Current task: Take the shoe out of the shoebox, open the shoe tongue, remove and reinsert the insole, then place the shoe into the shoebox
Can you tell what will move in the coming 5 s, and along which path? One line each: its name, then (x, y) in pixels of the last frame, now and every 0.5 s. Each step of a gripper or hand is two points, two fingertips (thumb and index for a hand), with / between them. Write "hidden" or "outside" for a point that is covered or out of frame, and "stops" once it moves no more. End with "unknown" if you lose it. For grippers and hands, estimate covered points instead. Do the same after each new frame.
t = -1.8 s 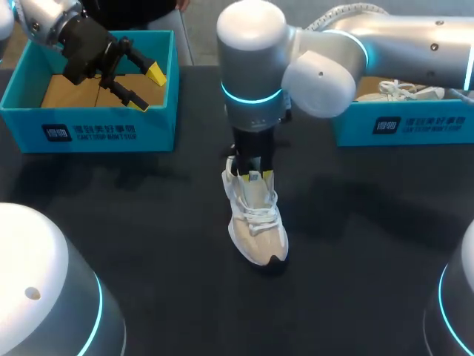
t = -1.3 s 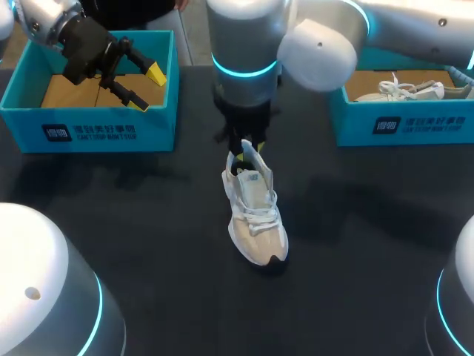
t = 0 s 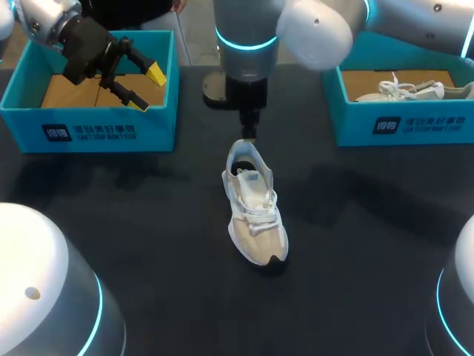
beige and white sneaker: (255, 206) (255, 206) (255, 206) (255, 206) (255, 204) (253, 192) (253, 165) (255, 136) (256, 108) (266, 102) (293, 87)
robot's right gripper: (250, 139)/(249, 125) (244, 148)/(243, 134) (244, 159)/(242, 133) (246, 165)/(245, 142) (246, 161)/(246, 155) (244, 151)/(244, 146) (248, 116)/(249, 111) (251, 70)/(252, 64) (250, 54)/(251, 48) (250, 54)/(251, 48) (282, 36)/(283, 31)

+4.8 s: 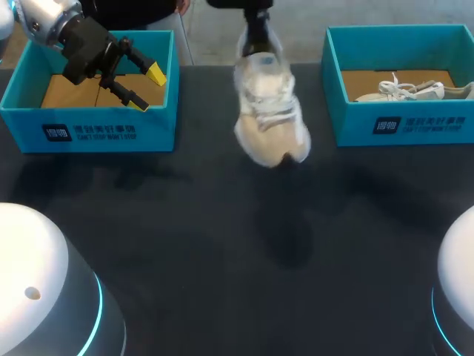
beige and white sneaker: (271, 99) (325, 73) (365, 61) (381, 59) (383, 59) (409, 52) (435, 46) (439, 40) (427, 30) (418, 23) (414, 20)
robot's right gripper: (262, 47)/(263, 41) (313, 26)/(314, 20) (359, 14)/(360, 9) (373, 14)/(374, 8) (374, 14)/(375, 8) (403, 2)/outside (427, 4)/outside (446, 5)/(447, 1) outside (471, 2)/outside (473, 3)/outside

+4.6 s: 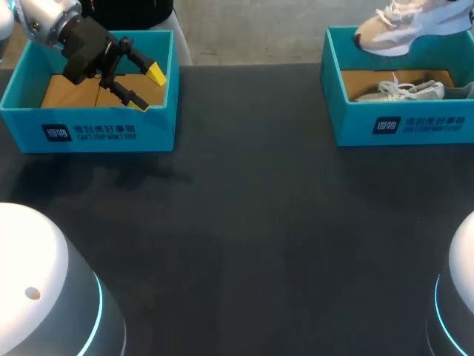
beige and white sneaker: (416, 22) (414, 19) (411, 17) (410, 18) (413, 27) (410, 37) (410, 47) (410, 55) (412, 57) (414, 50) (416, 40)
robot's right gripper: (472, 2)/outside (472, 3)/outside (473, 4)/outside (473, 8)/outside (471, 22)/outside (469, 35)/outside (468, 47)/outside (467, 54)/(473, 54) (469, 56)/outside (472, 49)/outside outside

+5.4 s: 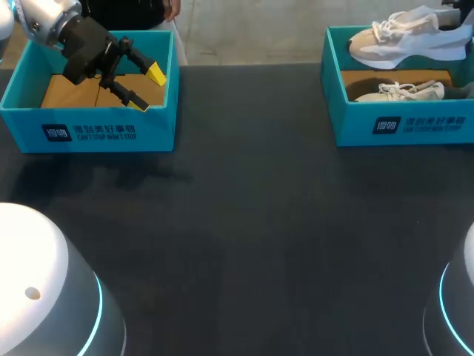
beige and white sneaker: (413, 38) (410, 40) (407, 46) (406, 53) (405, 59) (404, 63) (403, 67) stops
robot's right gripper: (471, 35)/outside (466, 37)/(472, 37) (463, 43)/(469, 42) (460, 50)/(466, 49) (459, 56)/(465, 56) (456, 61)/(462, 61) (454, 66)/(460, 66) (453, 71)/(459, 71) (450, 70)/(461, 70) (450, 61)/(462, 62) (452, 46)/(467, 47)

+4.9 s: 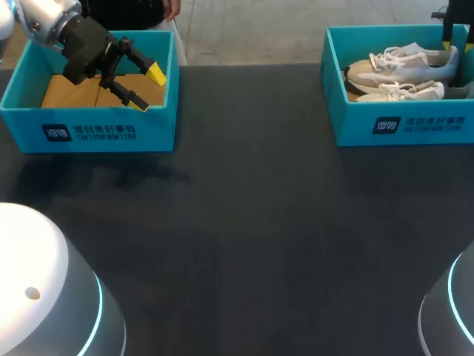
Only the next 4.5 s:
human hand: (165, 16)/(169, 21) (165, 16)/(168, 22) (166, 17)/(169, 22) (166, 18)/(169, 23) (164, 18)/(167, 24) (161, 17)/(164, 23) (158, 16)/(161, 22) (144, 19)/(147, 28) outside outside
robot's left gripper: (162, 85)/(147, 108) (162, 85)/(147, 108) (174, 65)/(152, 96) (176, 49)/(157, 89) (172, 49)/(161, 88) (152, 40)/(151, 70) (140, 47)/(152, 63) (135, 54)/(157, 53) (121, 80)/(150, 67) (114, 94)/(148, 79)
robot's right gripper: (451, 49)/(465, 50) (455, 40)/(472, 41) (452, 45)/(470, 45) (449, 49)/(473, 48) (443, 50)/outside (441, 64)/outside (443, 81)/outside (447, 90)/outside (441, 102)/outside (440, 113)/outside

